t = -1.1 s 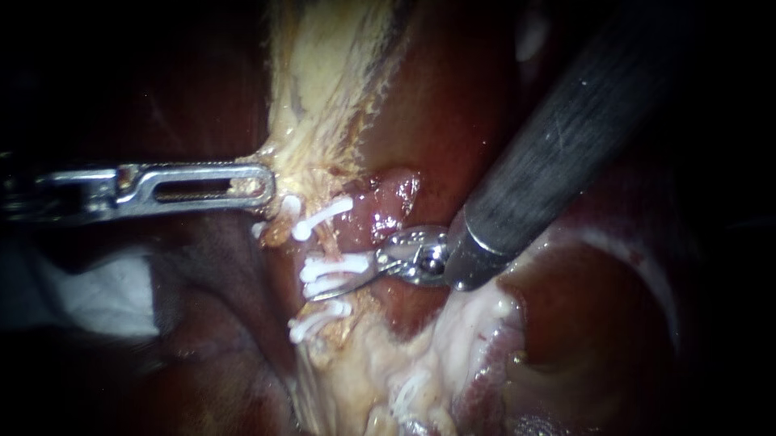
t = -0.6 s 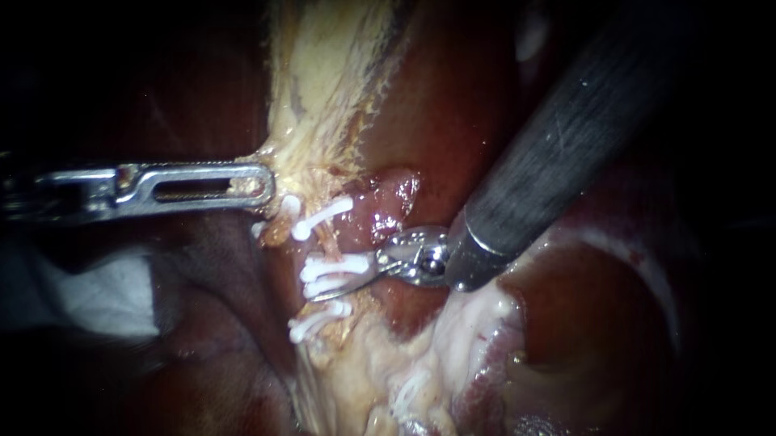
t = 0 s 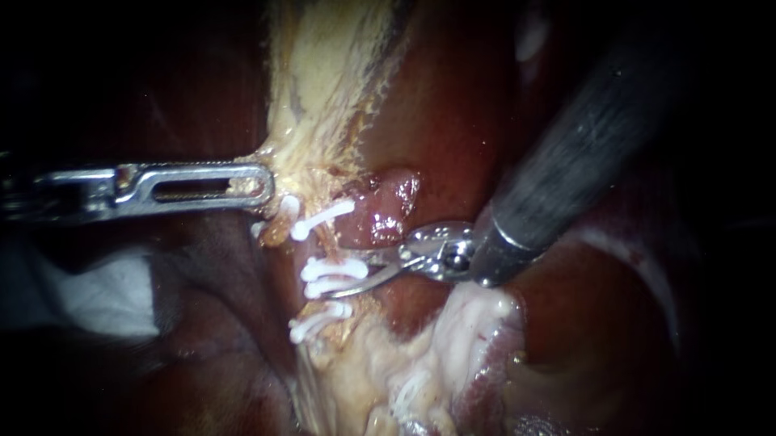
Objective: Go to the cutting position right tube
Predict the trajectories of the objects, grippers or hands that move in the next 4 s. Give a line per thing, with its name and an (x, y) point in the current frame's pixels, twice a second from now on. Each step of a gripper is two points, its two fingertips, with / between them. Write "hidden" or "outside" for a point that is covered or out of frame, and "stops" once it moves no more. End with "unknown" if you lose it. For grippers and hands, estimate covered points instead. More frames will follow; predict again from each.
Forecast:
right gripper: (330, 296)/(325, 251) (334, 289)/(328, 243) (338, 282)/(331, 236) (335, 278)/(327, 233) (321, 282)/(317, 238) (310, 287)/(308, 242) (294, 289)/(292, 243) (278, 292)/(276, 245) (268, 293)/(267, 246)

